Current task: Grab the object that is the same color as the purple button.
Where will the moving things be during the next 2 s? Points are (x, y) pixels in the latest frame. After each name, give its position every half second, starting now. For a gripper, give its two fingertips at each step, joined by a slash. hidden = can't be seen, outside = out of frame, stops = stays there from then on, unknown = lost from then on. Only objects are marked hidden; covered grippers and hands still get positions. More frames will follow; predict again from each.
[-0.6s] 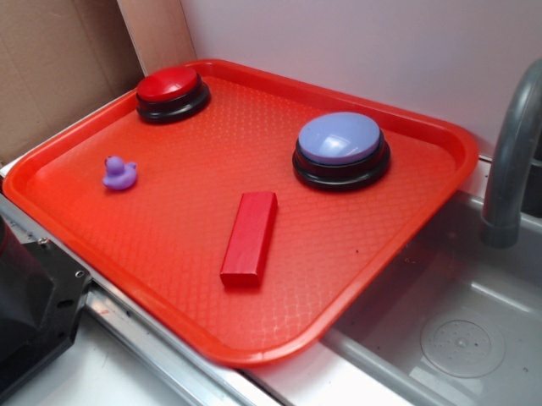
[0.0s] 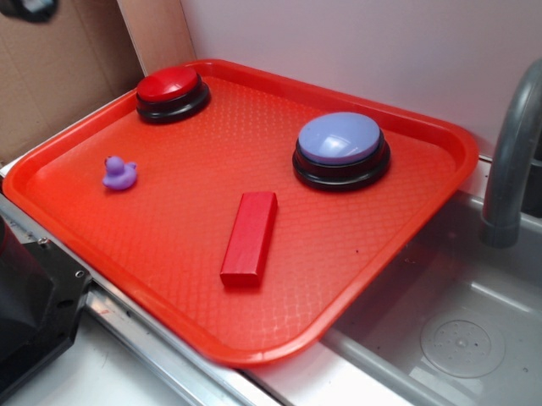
purple rubber duck: (120, 174) (120, 174) (120, 174) (110, 163) (93, 144)
robot's right gripper: outside/(40, 18) outside/(55, 74) (69, 149)/(124, 148) (99, 179)/(149, 184) (92, 154)/(127, 159)

